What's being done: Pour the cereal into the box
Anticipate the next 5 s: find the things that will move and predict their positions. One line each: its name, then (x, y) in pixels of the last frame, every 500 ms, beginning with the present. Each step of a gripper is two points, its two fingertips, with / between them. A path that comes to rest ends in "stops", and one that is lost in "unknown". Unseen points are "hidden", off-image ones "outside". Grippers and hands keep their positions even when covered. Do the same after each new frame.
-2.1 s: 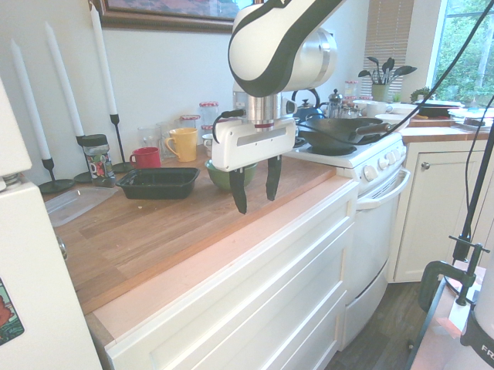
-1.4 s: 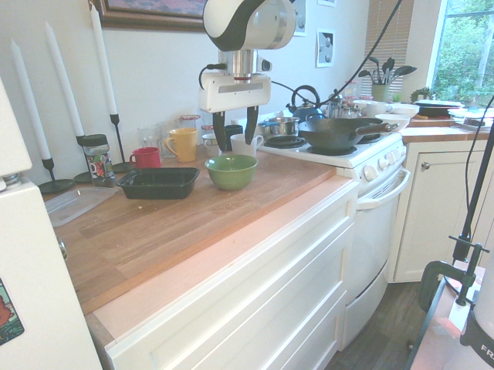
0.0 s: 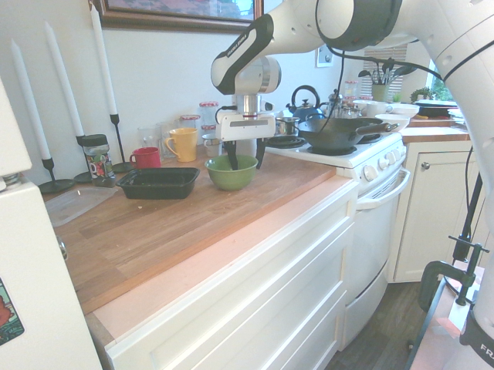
green bowl: (232, 172) (232, 172) (232, 172) (230, 171) (228, 166) (217, 146) (194, 138) (186, 136) (178, 136) (173, 142) (172, 143)
tan cereal: hidden hidden hidden hidden (229, 172) (218, 152) (198, 145) (190, 143) (183, 144) (179, 151) (176, 154)
robot gripper: (235, 170)/(258, 169) (238, 173)/(257, 171) (240, 170)/(254, 168) (242, 167)/(250, 166) (243, 163)/(249, 160) (233, 143)/(239, 140) (211, 134)/(218, 131) (202, 130)/(207, 126) (194, 126)/(198, 122) (187, 129)/(191, 125) (186, 128)/(189, 124)

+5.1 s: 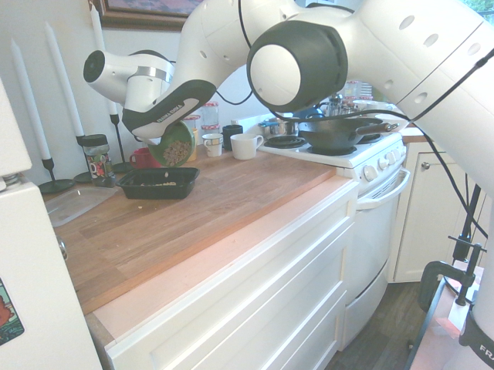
green bowl: (171, 143) (168, 143) (165, 143) (163, 141) (159, 138) (158, 134) (161, 131) (165, 129) (173, 128) (197, 134) (220, 148)
tan cereal: (175, 154) (173, 158) (170, 162) (166, 173) (166, 181) stops
robot gripper: (185, 128)/(188, 124) (182, 127)/(185, 123) (179, 126)/(181, 122) (176, 123)/(178, 119) (171, 120)/(174, 116) (170, 116)/(173, 112) (175, 117)/(178, 113) (181, 119)/(185, 115) (190, 122)/(195, 119) (212, 131)/(220, 130) (234, 146)/(242, 147)

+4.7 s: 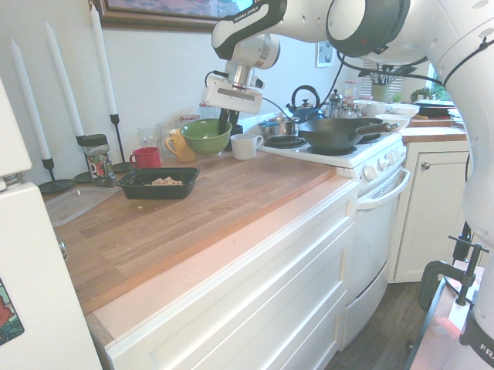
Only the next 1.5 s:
green bowl: (206, 136) (228, 156) (235, 162) (237, 163)
robot gripper: (221, 134)/(229, 135) (243, 154)/(251, 155) (250, 160)/(258, 161) (250, 163)/(258, 166)

